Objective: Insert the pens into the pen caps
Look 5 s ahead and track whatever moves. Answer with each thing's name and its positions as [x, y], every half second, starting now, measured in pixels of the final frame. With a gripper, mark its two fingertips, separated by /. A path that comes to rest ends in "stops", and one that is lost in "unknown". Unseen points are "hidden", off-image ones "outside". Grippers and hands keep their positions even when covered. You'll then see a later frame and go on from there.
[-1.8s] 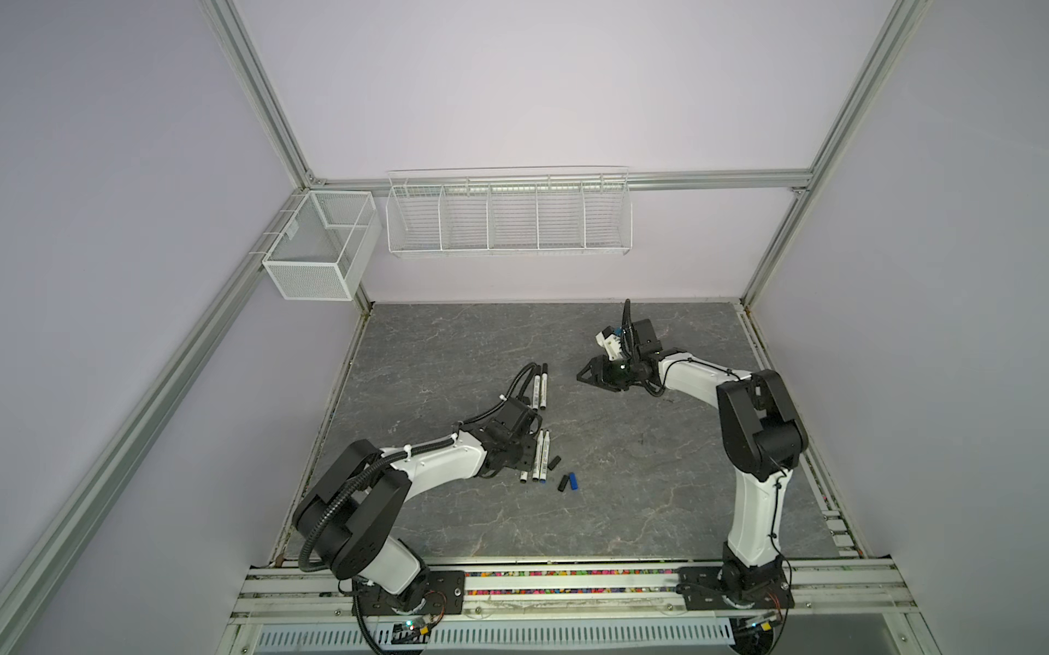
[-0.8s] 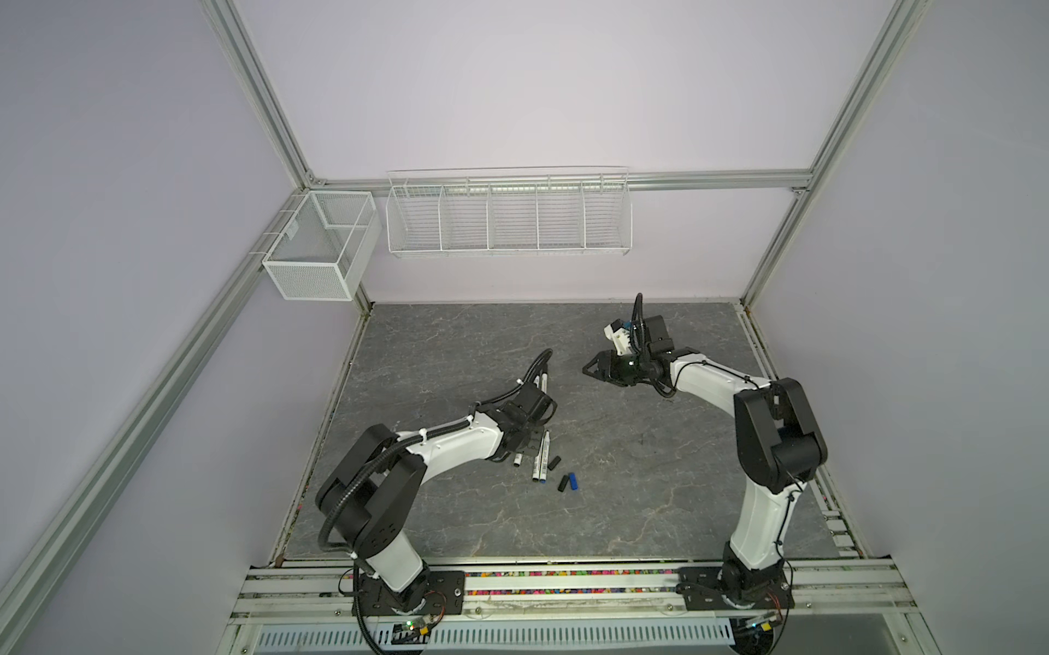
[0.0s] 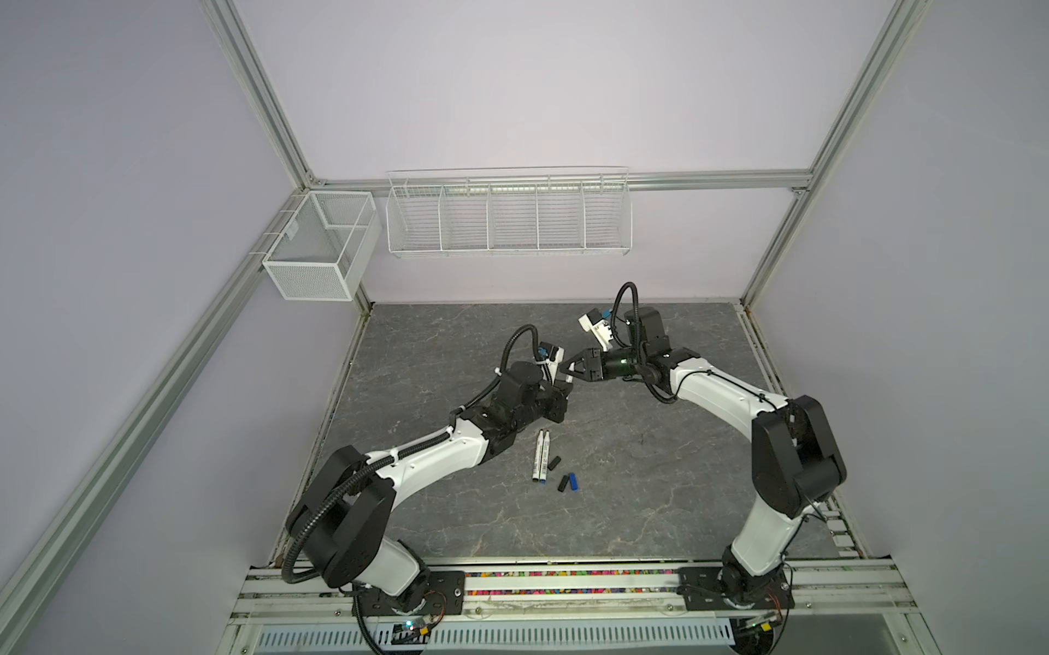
white marker pen: [564, 395] [565, 392] [568, 391] [569, 388] [547, 380] [522, 379] [503, 379] [497, 380] stops
black pen cap: [564, 483] [564, 483] [564, 483] [564, 483] [564, 483] [564, 484] [575, 490] [588, 497] stops
blue pen cap: [574, 481] [574, 481] [574, 481] [574, 481] [574, 481] [574, 481] [585, 483] [599, 486] stops
left gripper: [556, 406]/[566, 409] [557, 403]/[567, 406] [562, 404]/[571, 408] [562, 401]/[572, 404] [544, 396]/[554, 398] [523, 395]/[533, 394] [507, 397]/[517, 394] [502, 398]/[511, 395] stops
right gripper: [567, 365]/[569, 372] [569, 368]/[570, 375] [572, 364]/[573, 371] [572, 364]/[574, 370] [562, 382]/[564, 388] [554, 441]/[563, 449] [549, 468]/[560, 474] [546, 469]/[556, 474] [543, 466]/[552, 471] [552, 453]/[559, 458] [557, 445]/[564, 450]

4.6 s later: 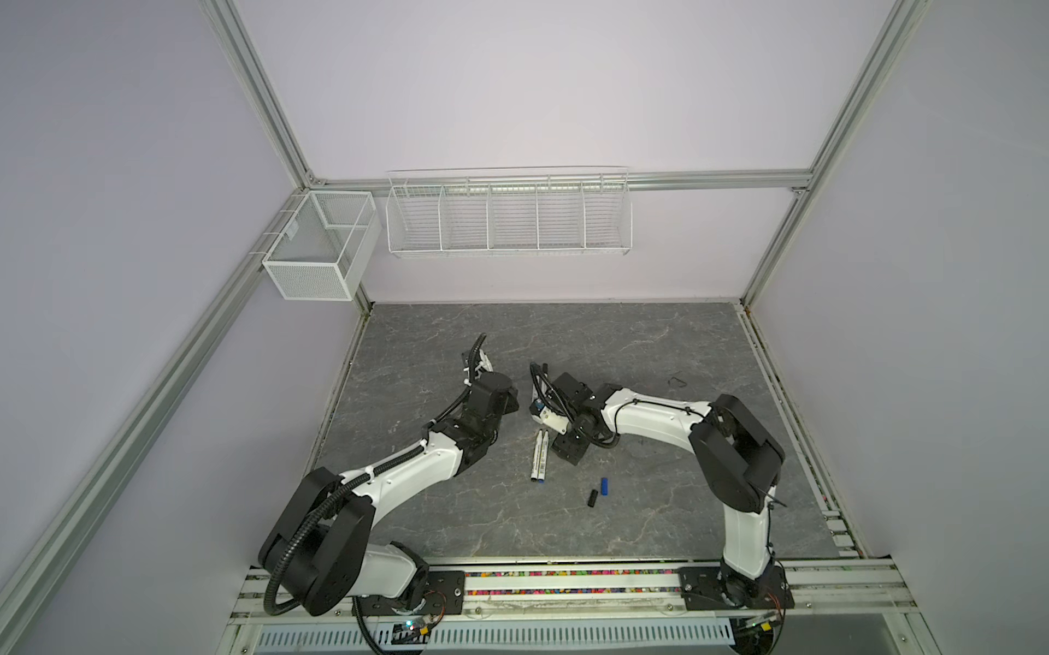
white marker pen: [493, 382] [493, 383] [493, 384] [499, 387] [527, 396] [557, 393] [571, 396] [574, 396] [574, 396] [573, 394] [571, 388]
black pen cap: hidden hidden hidden hidden [595, 373] [584, 364] stops
left gripper: [498, 400]/[508, 396] [498, 401]/[508, 398] [498, 402]/[508, 399] [503, 404]/[513, 401] [525, 411]/[535, 411] [551, 408]/[561, 409] [562, 410]/[572, 413] [564, 411]/[574, 414] [564, 411]/[574, 414] [563, 408]/[573, 411] [561, 401]/[571, 404]
right gripper: [554, 450]/[561, 455] [558, 443]/[565, 448] [562, 437]/[569, 442] [568, 425]/[574, 430] [588, 378]/[591, 384] [580, 357]/[584, 364] stops

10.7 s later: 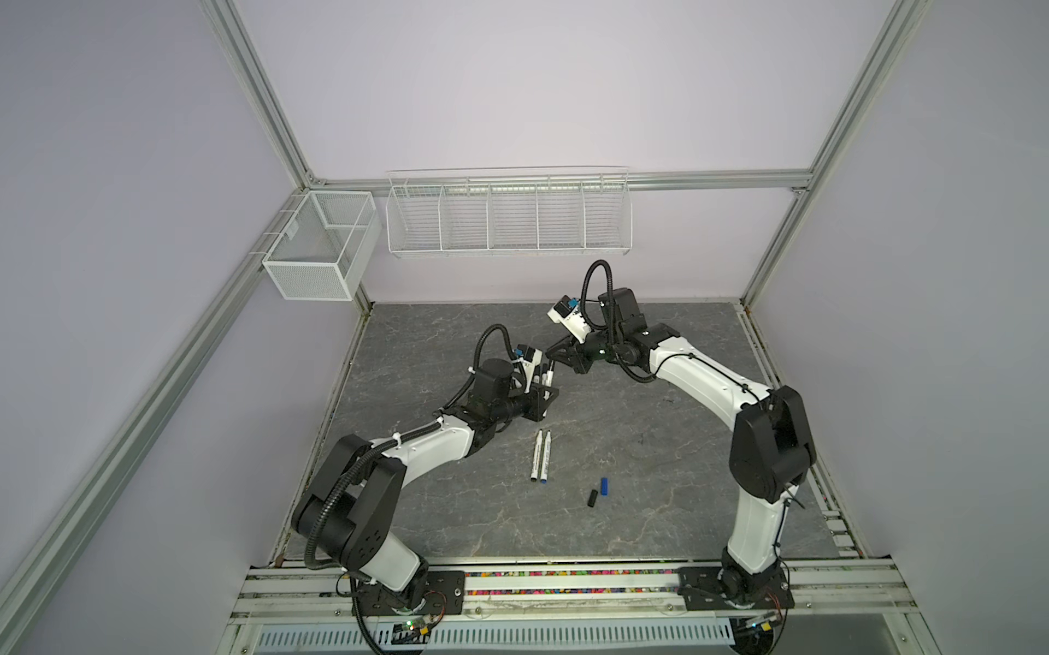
white marker pen: [546, 391] [556, 390] [567, 388] [569, 391] [570, 387] [567, 393] [563, 401] stops
black pen cap: [551, 364] [562, 361] [573, 358] [577, 360] [577, 363] hidden hidden hidden [567, 385] stops
left gripper: [538, 404]/[547, 408] [547, 404]/[557, 408] [557, 404]/[567, 408] [559, 407]/[569, 410] [563, 400]/[573, 403] [561, 402]/[571, 405] [558, 407]/[568, 410] [553, 408]/[568, 412] [541, 433]/[556, 436] [530, 457]/[543, 459] [528, 464]/[540, 466]
right gripper: [546, 350]/[551, 359] [564, 359]/[567, 366] [582, 367]/[584, 374] [588, 361]/[589, 366] stops

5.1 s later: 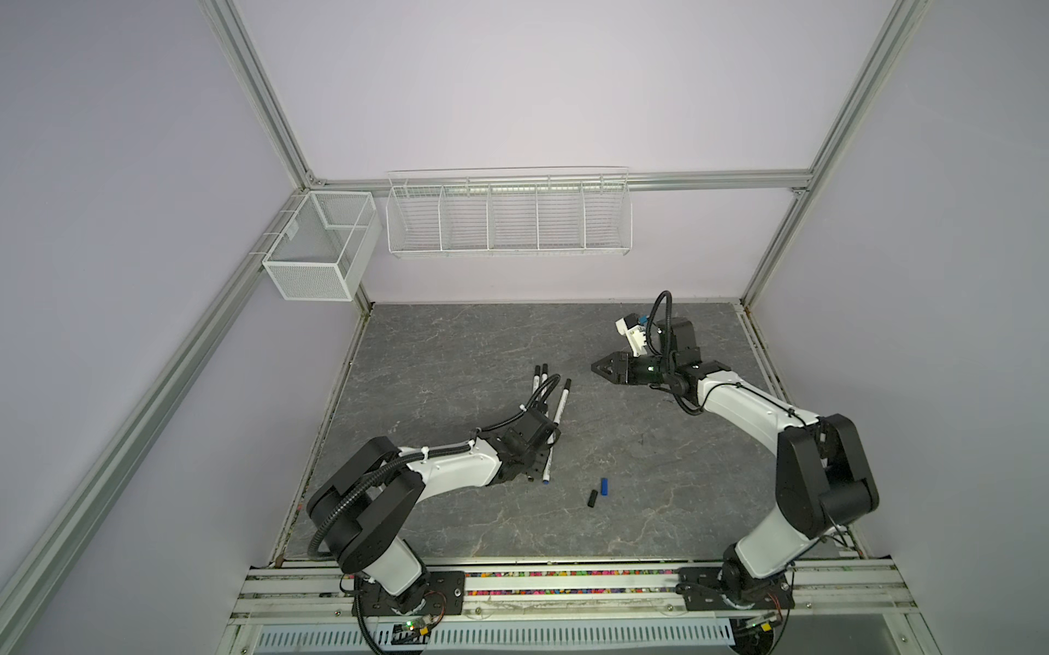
white marker pen: [534, 455] hidden [552, 408] [575, 400] [580, 401] [580, 400] [581, 399] [582, 398] [578, 397] [557, 393] [537, 389]
left gripper: [528, 465]/[539, 467] [528, 458]/[536, 460] [546, 426]/[556, 427] [567, 414]/[577, 418] [570, 416]/[580, 419] [572, 414]/[582, 418] [573, 413]/[583, 417] [574, 413]/[584, 416] [570, 412]/[580, 415] [553, 410]/[562, 411] [535, 408]/[545, 407]
right gripper: [590, 365]/[592, 370] [590, 365]/[592, 370] [590, 365]/[592, 370] [580, 377]/[582, 383] [585, 377]/[587, 383] [584, 375]/[585, 382] [584, 375]/[585, 382] [584, 374]/[586, 381] [585, 382]/[588, 389] [584, 425]/[592, 432] [584, 469]/[596, 475]

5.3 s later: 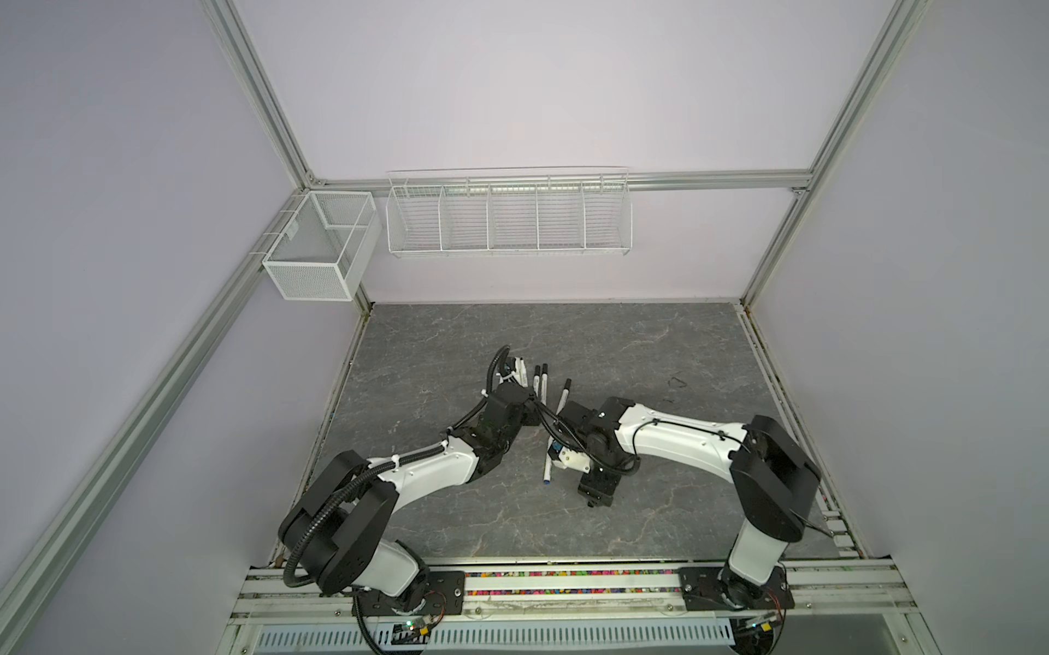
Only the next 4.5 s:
white marker pen: [524, 386] [503, 384] stops
black pen cap: [593, 498] [593, 498] hidden hidden [577, 437] hidden hidden hidden hidden hidden
left gripper: [524, 406]/[534, 404] [505, 403]/[515, 400] stops
right gripper: [584, 495]/[598, 501] [578, 494]/[591, 501] [575, 486]/[585, 491] [572, 460]/[579, 465] [573, 437]/[580, 442] [573, 434]/[579, 439] [571, 437]/[577, 442] [576, 449]/[583, 454] [583, 464]/[591, 468] [590, 478]/[598, 483]

